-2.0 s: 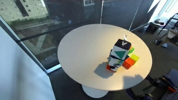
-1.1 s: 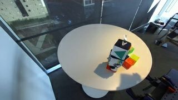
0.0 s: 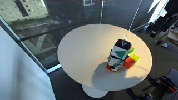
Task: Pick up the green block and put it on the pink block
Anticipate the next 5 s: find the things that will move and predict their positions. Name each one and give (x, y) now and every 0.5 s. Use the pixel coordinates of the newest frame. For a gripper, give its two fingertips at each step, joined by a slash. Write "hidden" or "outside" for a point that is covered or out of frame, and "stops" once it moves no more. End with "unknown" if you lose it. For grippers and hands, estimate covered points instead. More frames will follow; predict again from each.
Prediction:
gripper: (163, 32)/(153, 37) (157, 34)/(146, 39) (152, 34)/(142, 38) (147, 36)/(137, 39) (147, 40)/(138, 43) (146, 42)/(137, 44) (146, 42)/(137, 44) (145, 45)/(136, 48) (143, 47)/(134, 50) (142, 48)/(133, 51) (140, 49)/(131, 52)

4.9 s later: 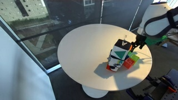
green block: (130, 50) (130, 50) (130, 50) (131, 50) (131, 50) (132, 49) (133, 47) (134, 45) (132, 45) hidden hidden
gripper: (140, 49)/(132, 52) (138, 49)/(130, 52) (137, 50)/(129, 52) (136, 49)/(127, 51) (135, 48)/(126, 50) (133, 49)/(128, 50) (134, 47)/(129, 48) (135, 44)/(130, 45) (134, 45)/(128, 46) (131, 46)/(125, 46) (130, 46)/(124, 46)

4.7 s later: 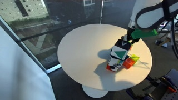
gripper: (131, 46)/(125, 47) (129, 45)/(124, 46) (129, 44)/(123, 45) (128, 46)/(122, 46) (128, 46)/(122, 47) (130, 46)/(120, 47) (133, 44)/(122, 45) (137, 41)/(127, 43) (146, 38)/(135, 40) (156, 36)/(145, 39) (163, 32)/(151, 36)

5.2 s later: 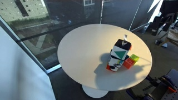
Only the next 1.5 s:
gripper: (165, 31)/(154, 35) (171, 28)/(161, 33) (174, 26)/(163, 31) (171, 26)/(161, 30)

